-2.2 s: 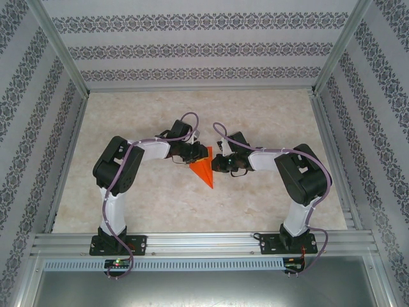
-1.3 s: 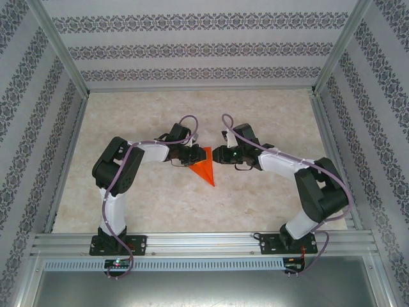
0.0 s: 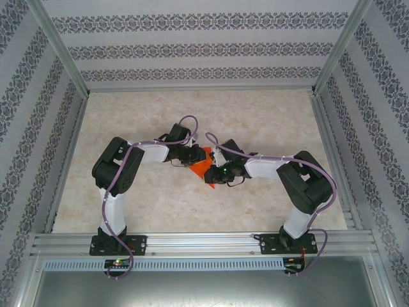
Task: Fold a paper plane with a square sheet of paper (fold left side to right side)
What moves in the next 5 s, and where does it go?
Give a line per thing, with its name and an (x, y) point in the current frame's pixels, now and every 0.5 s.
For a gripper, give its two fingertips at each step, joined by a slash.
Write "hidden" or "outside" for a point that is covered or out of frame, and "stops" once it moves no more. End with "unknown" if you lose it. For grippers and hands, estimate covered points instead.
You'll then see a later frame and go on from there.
robot's left gripper: (204, 161)/(206, 159) (204, 161)/(206, 159) (204, 161)/(206, 159) (204, 161)/(207, 160) (205, 162)/(207, 161) (205, 162)/(207, 161) (205, 162)/(207, 161) (205, 159)/(208, 158) (198, 143)/(200, 142) (187, 137)/(190, 136) (209, 170)/(211, 170)
robot's right gripper: (205, 181)/(207, 181) (206, 183)/(208, 183) (207, 184)/(208, 184) (209, 187)/(209, 187) (210, 191)/(210, 191) (211, 182)/(211, 182) stops

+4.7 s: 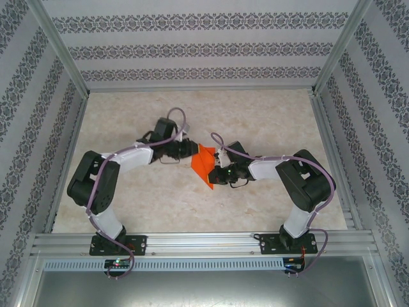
robot's left gripper: (197, 152)/(200, 151) (209, 171)/(211, 170) (210, 171)/(213, 170) (208, 159)/(210, 158) (203, 150)/(208, 148) (195, 151)/(201, 149) (205, 157)/(210, 155) (213, 152)/(219, 150) (205, 155)/(212, 153) (205, 154)/(211, 152) (209, 155)/(215, 152)
robot's right gripper: (209, 182)/(209, 182) (209, 182)/(209, 182) (209, 182)/(209, 182) (209, 182)/(209, 182) (208, 181)/(211, 181) (226, 156)/(242, 158) (235, 156)/(250, 159) (239, 159)/(253, 163) (237, 162)/(252, 166) (237, 162)/(252, 166) (233, 162)/(245, 166)

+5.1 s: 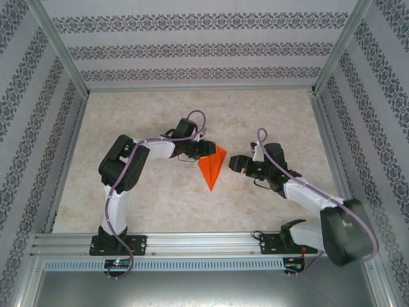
orange paper: (212, 163) (212, 163) (212, 141) (209, 134) (206, 127) (205, 124) (209, 125) (212, 125) (207, 129) (223, 141) (218, 156)
robot's left gripper: (210, 155)/(216, 153) (215, 154)/(217, 153) (210, 127)/(210, 127) (206, 109)/(206, 109) (204, 106)/(204, 106) (204, 109)/(204, 109) (202, 111)/(205, 110) (166, 123)/(179, 121) (128, 137)/(144, 134) (130, 138)/(146, 136) (131, 141)/(148, 138)
robot's right gripper: (229, 162)/(239, 165) (222, 159)/(233, 163) (228, 146)/(235, 151) (211, 150)/(215, 154) (206, 144)/(207, 148) (207, 144)/(208, 146) (211, 151)/(212, 151) (222, 150)/(222, 150) (233, 145)/(233, 145) (237, 149)/(237, 148) (227, 184)/(229, 169)

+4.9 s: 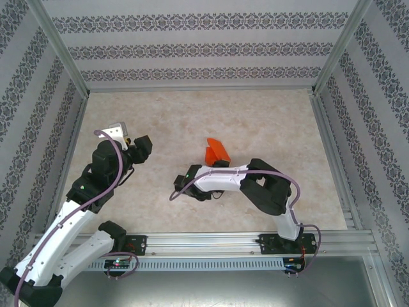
orange paper: (218, 154) (218, 164) (217, 166) (219, 167) (218, 168) (215, 168) (215, 168) (215, 168) (215, 168) (217, 173) (218, 173)
robot's left gripper: (131, 140)/(147, 137) (145, 148)/(161, 145) (188, 160)/(199, 157) (209, 156)/(219, 153) (214, 157)/(214, 157) (211, 158)/(211, 157) (210, 157)/(210, 157) (210, 157)/(210, 157) (210, 157)/(210, 157) (202, 160)/(209, 158) (191, 157)/(198, 158)
robot's right gripper: (229, 174)/(229, 164) (216, 189)/(230, 168) (231, 156)/(252, 153) (235, 155)/(252, 157) (232, 161)/(245, 163) (222, 156)/(230, 160) (221, 157)/(227, 161) (220, 156)/(223, 159) (225, 157)/(226, 157) (227, 161)/(227, 161) (230, 162)/(230, 162)

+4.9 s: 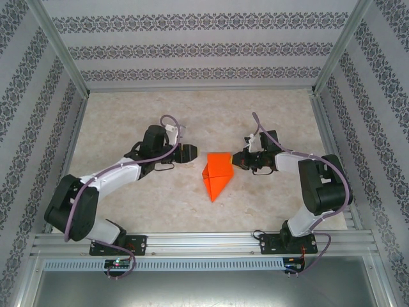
robot's left gripper: (191, 151)/(199, 152) (198, 178)/(208, 181) (206, 185)/(214, 187) (212, 183)/(217, 184) (213, 185)/(217, 185) (205, 184)/(209, 185) (203, 182)/(209, 182) (213, 186)/(223, 192) (211, 186)/(222, 195) (208, 186)/(214, 191) (210, 189)/(212, 190)
robot's right gripper: (230, 162)/(230, 162) (229, 163)/(229, 163) (228, 164)/(228, 164) (228, 163)/(228, 163) (227, 164)/(227, 164) (223, 165)/(223, 165) stops

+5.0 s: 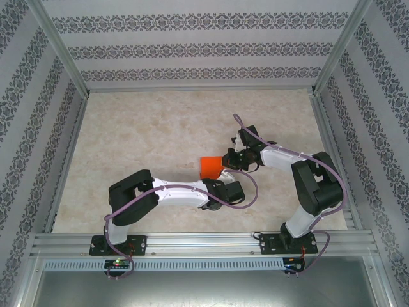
orange paper: (212, 175) (213, 174) (213, 170) (214, 167) (213, 166) stops
robot's left gripper: (210, 189)/(212, 190) (209, 189)/(210, 189) (209, 181)/(209, 181) (214, 180)/(214, 180) (214, 178)/(215, 178) (212, 176)/(212, 176) (212, 176)/(212, 176) (211, 177)/(214, 176) (200, 171)/(207, 167) (204, 165)/(209, 162) (207, 165)/(210, 163)
robot's right gripper: (223, 165)/(223, 165) (235, 142)/(244, 146) (240, 159)/(250, 164) (228, 163)/(238, 167) (221, 165)/(229, 170) (216, 161)/(222, 165) (212, 161)/(219, 165) stops

